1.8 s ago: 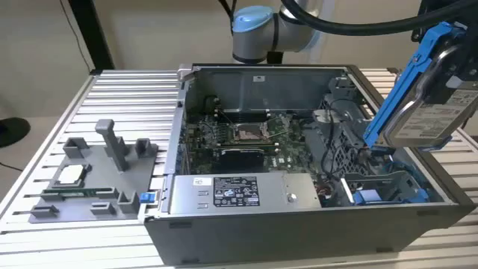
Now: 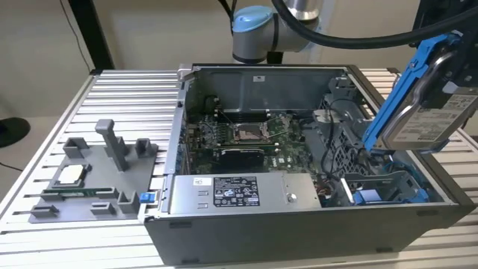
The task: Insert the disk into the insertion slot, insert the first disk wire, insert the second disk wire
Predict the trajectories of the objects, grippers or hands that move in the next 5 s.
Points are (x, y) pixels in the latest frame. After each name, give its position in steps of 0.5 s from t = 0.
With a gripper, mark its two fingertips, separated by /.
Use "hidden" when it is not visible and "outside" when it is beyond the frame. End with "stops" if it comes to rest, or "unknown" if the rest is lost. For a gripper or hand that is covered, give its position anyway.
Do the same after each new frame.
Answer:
hard disk in blue caddy: (439, 98) (436, 103) (434, 109) (431, 114) (430, 116) (429, 118) (428, 119) (427, 121) (427, 123) (425, 126) (422, 130)
gripper: (422, 98)/(422, 98) (419, 105)/(419, 105) (418, 110)/(418, 110) (417, 117)/(417, 117) (416, 120)/(416, 120) (416, 120)/(416, 120) (415, 121)/(415, 121) (415, 121)/(415, 121) (414, 122)/(414, 122) (412, 125)/(412, 125) (409, 129)/(409, 129)

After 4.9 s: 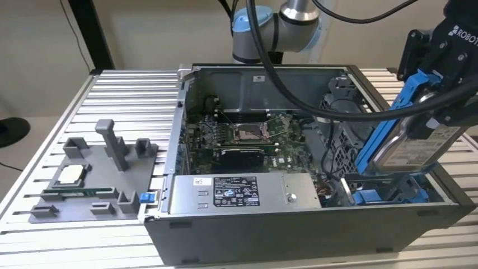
hard disk in blue caddy: (423, 129) (419, 134) (417, 139) (415, 142) (413, 144) (410, 147) (409, 150) (407, 152) (405, 155) (404, 157) (401, 160)
gripper: (410, 128)/(410, 128) (407, 132)/(407, 132) (403, 136)/(403, 136) (401, 140)/(401, 140) (399, 142)/(399, 142) (398, 144)/(398, 144) (396, 146)/(396, 146) (394, 147)/(394, 147) (394, 149)/(394, 149) (393, 152)/(393, 152) (390, 156)/(390, 156)

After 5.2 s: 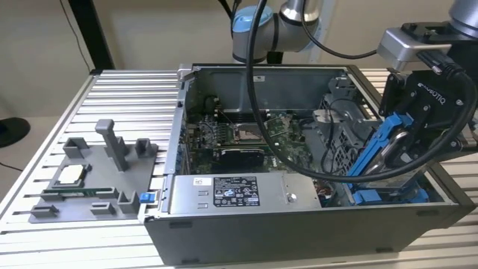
hard disk in blue caddy: (400, 162) (397, 166) (394, 170) (384, 185) (376, 197) (370, 205) stops
gripper: (389, 157)/(389, 157) (387, 160)/(387, 160) (386, 161)/(386, 161) (376, 134)/(407, 181) (376, 134)/(407, 181) (376, 134)/(407, 181) (376, 134)/(407, 180) (376, 131)/(407, 177) (379, 130)/(410, 175) (380, 125)/(411, 168) (378, 122)/(408, 163)

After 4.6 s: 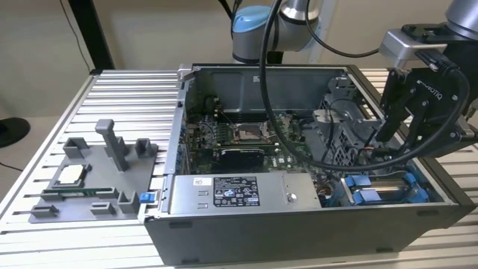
gripper: (380, 124)/(410, 167) (378, 121)/(407, 163) (376, 122)/(404, 163) (373, 125)/(401, 166) (372, 126)/(399, 166) (371, 127)/(398, 167) (371, 127)/(399, 167) (379, 147)/(383, 153) stops

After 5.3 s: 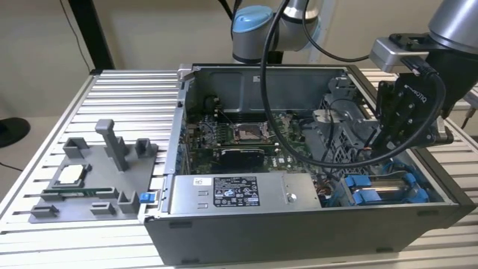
gripper: (380, 151)/(380, 151) (381, 151)/(381, 151) (383, 154)/(383, 154) (385, 156)/(385, 156) (388, 160)/(388, 160) (390, 163)/(390, 163) (392, 166)/(392, 166) (394, 168)/(394, 168) (396, 171)/(396, 171) (398, 173)/(398, 173) (398, 174)/(398, 174)

